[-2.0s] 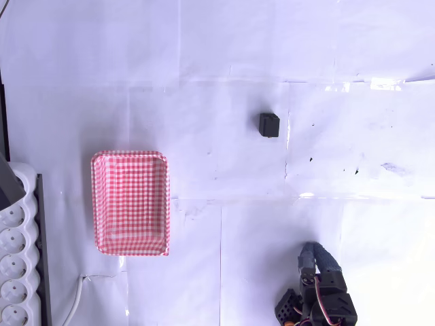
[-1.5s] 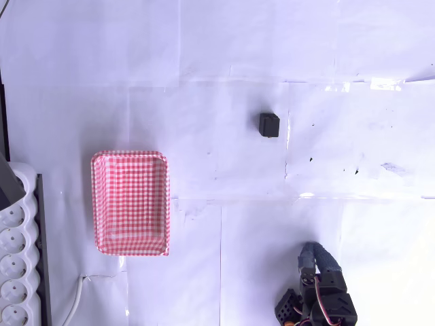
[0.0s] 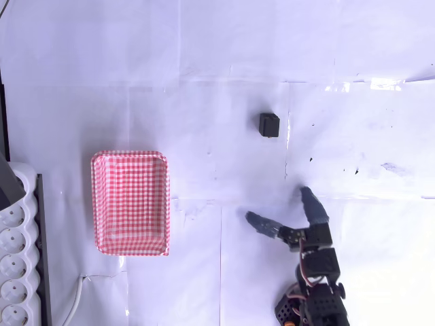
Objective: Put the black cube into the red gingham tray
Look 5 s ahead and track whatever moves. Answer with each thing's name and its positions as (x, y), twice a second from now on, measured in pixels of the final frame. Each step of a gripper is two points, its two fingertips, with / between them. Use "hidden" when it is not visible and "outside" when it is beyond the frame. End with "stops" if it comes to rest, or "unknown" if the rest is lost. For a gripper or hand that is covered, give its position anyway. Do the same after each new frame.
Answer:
black cube: (269, 125) (269, 125) (269, 125) (269, 125) (269, 125) (271, 124) (274, 123) (276, 121) (266, 133) (207, 196) (159, 218)
robot gripper: (247, 215)/(304, 187) (241, 193)/(298, 165) (235, 172)/(292, 143) (228, 160)/(286, 130) (224, 146)/(283, 114) (236, 132)/(283, 110) (247, 118)/(283, 106) (257, 107)/(284, 104) (248, 122)/(274, 118) (191, 193)/(217, 185) (146, 219)/(171, 207)

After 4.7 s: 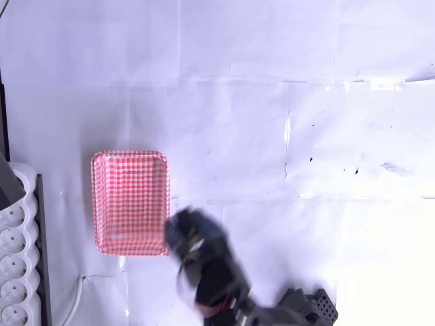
black cube: (184, 221) (143, 215) (139, 212) (136, 208) (135, 204) stops
robot gripper: (168, 221)/(195, 211) (131, 218)/(154, 204) (128, 219)/(151, 200) (117, 248)/(150, 218) (142, 265)/(179, 232) (314, 228)/(324, 227) (311, 232)/(319, 232) (308, 243)/(315, 243) stops

